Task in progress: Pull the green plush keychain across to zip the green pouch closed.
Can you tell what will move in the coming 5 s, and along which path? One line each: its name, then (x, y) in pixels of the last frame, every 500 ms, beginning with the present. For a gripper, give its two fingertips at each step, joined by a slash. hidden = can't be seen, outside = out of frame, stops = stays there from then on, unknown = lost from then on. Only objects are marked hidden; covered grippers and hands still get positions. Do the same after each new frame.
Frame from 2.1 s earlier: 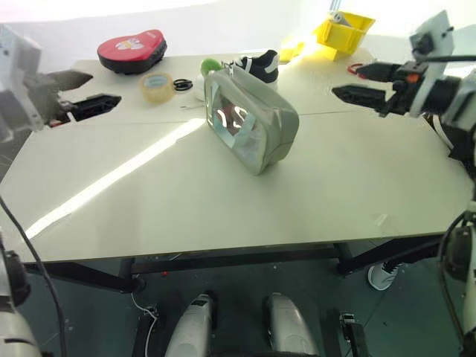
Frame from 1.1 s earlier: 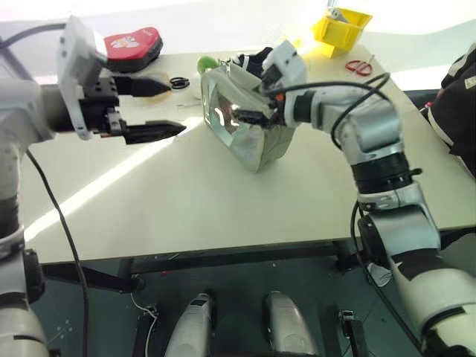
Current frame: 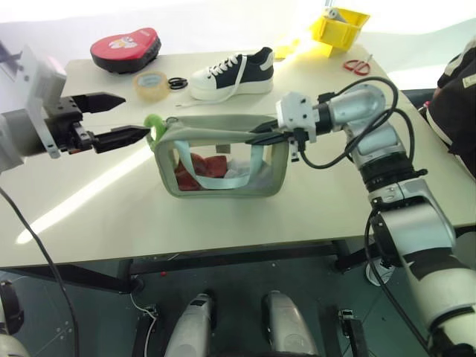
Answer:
green plush keychain: (155, 130) (155, 140) (153, 138) (155, 138) (155, 138) (157, 136) (157, 135) (156, 134) (159, 119) (185, 109) (206, 125)
left gripper: (126, 100)/(151, 130) (129, 104)/(152, 134) (129, 133)/(149, 161) (109, 132)/(131, 155) (138, 131)/(157, 152) (149, 136)/(153, 142) (152, 135)/(152, 138) (153, 132)/(153, 135) (154, 112)/(154, 117) (181, 96)/(181, 107) (183, 98)/(188, 126)
right gripper: (249, 132)/(245, 142) (250, 148)/(251, 169) (247, 116)/(251, 158) (278, 144)/(281, 173) (277, 147)/(274, 156) (277, 147)/(273, 156) stops

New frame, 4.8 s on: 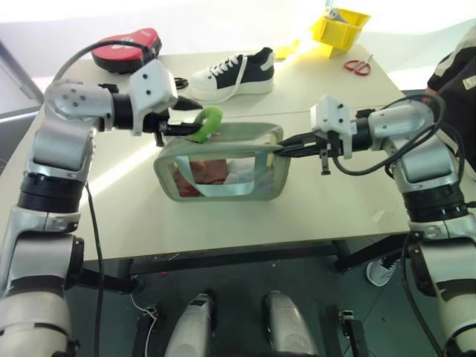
green plush keychain: (205, 124) (207, 126) (208, 126) (207, 125) (206, 123) (210, 123) (214, 112) (276, 109) (315, 120) hidden (303, 159)
left gripper: (203, 107)/(202, 127) (152, 84)/(167, 125) (157, 145)/(170, 180) (161, 152)/(167, 166) (163, 155)/(166, 160) (165, 155)/(167, 160) (165, 155)/(168, 160) (167, 155)/(170, 160) stops
right gripper: (277, 144)/(272, 152) (277, 144)/(272, 152) (278, 144)/(273, 152) (275, 139)/(273, 161) (246, 71)/(242, 109) (224, 107)/(211, 133) (225, 106)/(219, 112) (286, 106)/(281, 112) (324, 119)/(319, 124) (286, 164)/(283, 170) (308, 161)/(303, 164)

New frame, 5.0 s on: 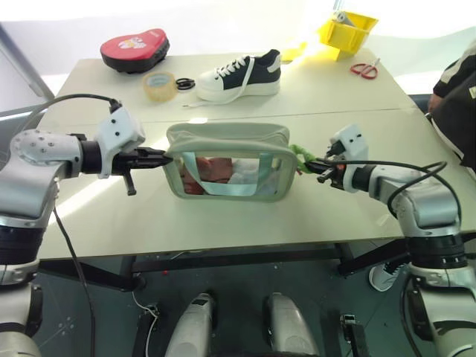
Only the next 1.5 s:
green plush keychain: (303, 159) (299, 169) (296, 180) (295, 184)
right gripper: (308, 161)/(303, 164) (318, 142)/(310, 157) (328, 124)/(316, 149) (321, 119)/(309, 148)

